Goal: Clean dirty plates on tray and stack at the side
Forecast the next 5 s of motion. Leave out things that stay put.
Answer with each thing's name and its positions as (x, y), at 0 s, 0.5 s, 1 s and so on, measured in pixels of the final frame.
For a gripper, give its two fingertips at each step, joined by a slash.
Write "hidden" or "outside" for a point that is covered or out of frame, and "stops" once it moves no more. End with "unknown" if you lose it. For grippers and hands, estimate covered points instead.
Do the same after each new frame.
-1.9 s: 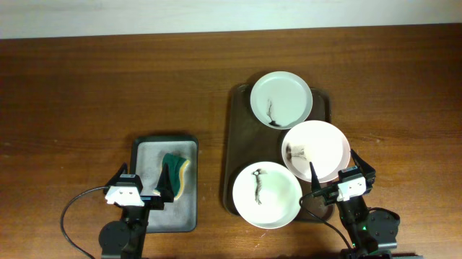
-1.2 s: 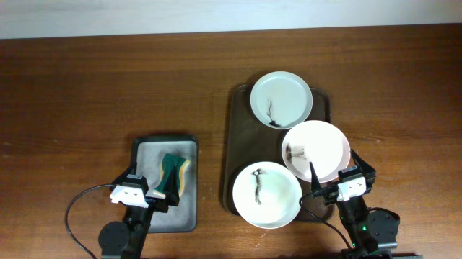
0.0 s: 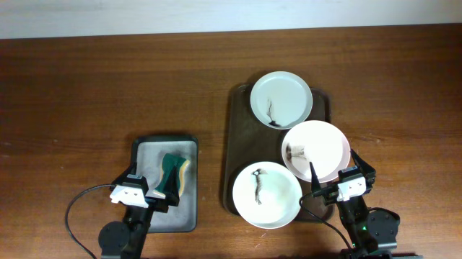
green and yellow sponge: (172, 177) (172, 177) (172, 177) (172, 177) (172, 177) (172, 177) (172, 177) (172, 176) (180, 165) (202, 145) (244, 160)
white plate: (267, 195) (267, 195) (267, 195) (267, 195) (267, 195) (267, 195) (267, 195) (267, 195) (267, 195) (268, 193) (271, 183)
pale pink plate: (315, 151) (315, 151) (315, 151) (315, 151) (315, 151) (315, 151) (315, 151) (315, 151) (315, 151) (317, 150) (326, 144)
robot's left gripper: (136, 162)/(173, 167) (136, 162)/(173, 167) (136, 162)/(173, 167) (136, 162)/(173, 167) (147, 155)/(185, 171) (143, 133)/(182, 140) (157, 172)/(171, 171) (166, 174)/(177, 174) (173, 175)/(173, 175) (201, 141)/(201, 141) (243, 140)/(243, 140)
robot's right gripper: (312, 163)/(349, 151) (312, 163)/(349, 151) (312, 163)/(349, 151) (312, 163)/(349, 151) (298, 170)/(332, 150) (314, 161)/(350, 147) (301, 172)/(331, 160) (301, 170)/(328, 163) (305, 181)/(327, 181) (297, 195)/(300, 196) (302, 183)/(302, 183)

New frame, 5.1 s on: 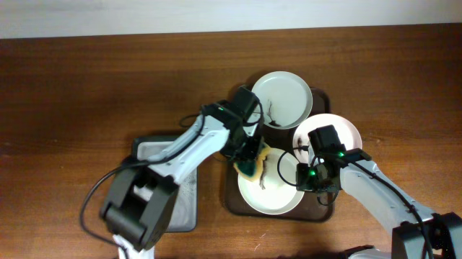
green and yellow sponge: (252, 163) (256, 168) (260, 173) (264, 179) (250, 174) (242, 173) (245, 175) (248, 176) (247, 173) (245, 169) (243, 166)
white plate: (271, 181) (270, 182) (269, 182) (269, 182) (263, 176) (257, 177) (256, 181) (259, 181) (260, 177) (262, 172) (263, 169)
large dark brown tray: (280, 153) (280, 153) (280, 153) (280, 153) (272, 151) stops
robot's left gripper: (255, 155)/(255, 155) (275, 174)/(275, 174) (260, 168)/(260, 168) (270, 176)/(270, 176) (231, 162)/(231, 162) (250, 166)/(250, 166) (253, 168)/(253, 168) (256, 168)/(256, 168) (253, 169)/(253, 169) (267, 168)/(267, 168) (262, 154)/(262, 154)
robot's right gripper: (302, 184)/(302, 184) (302, 186)/(302, 186) (299, 183)/(299, 183) (300, 182)/(300, 182) (296, 176)/(296, 176) (291, 178)/(299, 179) (279, 182)/(284, 182) (287, 178)/(294, 177) (296, 178)/(296, 178) (296, 176)/(297, 177) (294, 179)/(294, 180)

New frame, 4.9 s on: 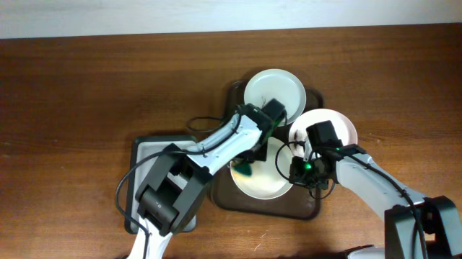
green and yellow sponge: (243, 166) (240, 165) (231, 166) (196, 174) (167, 181) stops
white plate: (263, 168) (262, 173) (264, 175) (275, 165) (285, 156) (280, 149) (285, 149) (291, 149) (340, 156) (402, 165) (402, 165)
pale pink plate: (323, 139) (323, 138) (324, 137) (324, 137) (324, 137) (324, 137) (324, 137) (324, 137) (324, 137) (321, 140) (303, 150)
robot's left gripper: (243, 158)/(243, 158) (279, 164)/(279, 164) (230, 141)/(230, 141) (161, 165)/(165, 164) (142, 162)/(178, 156) stops
robot's right gripper: (292, 180)/(292, 180) (295, 180)/(295, 180) (295, 183)/(295, 183) (316, 162)/(316, 162) (318, 149)/(318, 149) (308, 147)/(309, 147) (309, 147)/(310, 147) (317, 153)/(317, 153) (420, 160)/(420, 160) (413, 138)/(429, 168) (348, 140)/(359, 144)

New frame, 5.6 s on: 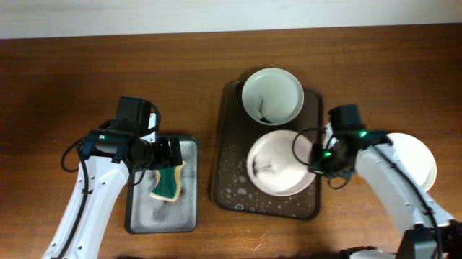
green and yellow sponge: (167, 181) (167, 181) (175, 173) (184, 165) (181, 169) (202, 170) (239, 167) (262, 166) (264, 167) (243, 163) (188, 150)
pale pink plate: (282, 163) (271, 165) (271, 165) (271, 165) (271, 165) (270, 164) (268, 161) (268, 160) (271, 160) (273, 159) (274, 156)
robot's left gripper: (142, 161)/(179, 154) (156, 179)/(173, 174) (156, 168)/(176, 164) (175, 182)/(178, 182) (184, 165)/(184, 165) (216, 137)/(216, 137) (274, 154)/(274, 154) (238, 151)/(238, 151) (258, 151)/(258, 151) (273, 166)/(273, 166) (222, 141)/(222, 141)
robot's right gripper: (314, 167)/(314, 167) (307, 155)/(323, 156) (307, 158)/(324, 159) (308, 160)/(324, 161) (307, 160)/(325, 161) (302, 158)/(309, 159) (300, 159)/(300, 159) (295, 161)/(295, 161) (298, 163)/(298, 163) (301, 163)/(301, 163) (302, 163)/(302, 163)

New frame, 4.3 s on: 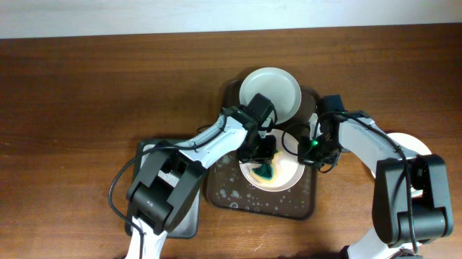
green and yellow sponge: (265, 168) (210, 155) (167, 152) (170, 183) stops
pale pink plate: (272, 160) (273, 157) (279, 156) (295, 156) (291, 152) (286, 147) (281, 142) (280, 142) (282, 141) (279, 147) (278, 146)
robot's left gripper: (270, 161)/(270, 161) (235, 156)/(236, 156) (163, 146)/(163, 146) (150, 176)/(182, 166) stops
robot's right gripper: (301, 163)/(301, 163) (294, 163)/(295, 163) (308, 158)/(308, 158) (327, 150)/(327, 150) (308, 143)/(308, 143) (309, 142)/(309, 142) (310, 139)/(310, 139) (299, 133)/(299, 133) (301, 136)/(301, 136) (306, 141)/(306, 141) (305, 141)/(305, 141)

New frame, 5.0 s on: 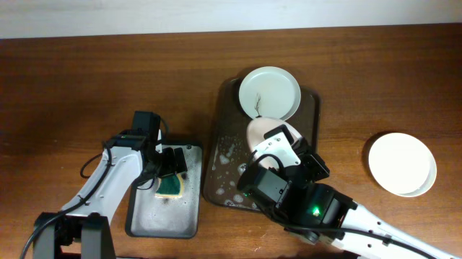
green and yellow sponge: (170, 183) (170, 183) (170, 183) (170, 183) (170, 183) (170, 183) (171, 181) (175, 184) (181, 175) (184, 183) (229, 148)
pale pink plate: (278, 146) (305, 140) (332, 135) (397, 153) (404, 163) stops
pale grey-green plate: (270, 95) (270, 95) (270, 95) (270, 95) (273, 101) (270, 129) (264, 163) stops
robot's left gripper: (150, 176)/(182, 166) (150, 176)/(182, 166) (150, 176)/(182, 166) (150, 176)/(182, 166) (150, 176)/(182, 166) (148, 177)/(181, 168) (156, 176)/(170, 172) (159, 167)/(181, 161) (164, 159)/(177, 157) (183, 176)/(183, 176) (221, 138)/(221, 138)
robot's right gripper: (305, 141)/(305, 141) (308, 139)/(308, 139) (342, 140)/(342, 140) (404, 155)/(417, 174) (295, 95)/(306, 96) (303, 159)/(303, 159) (300, 152)/(320, 152) (299, 155)/(319, 154) (299, 155)/(319, 153) (299, 155)/(319, 154) (291, 165)/(299, 165)

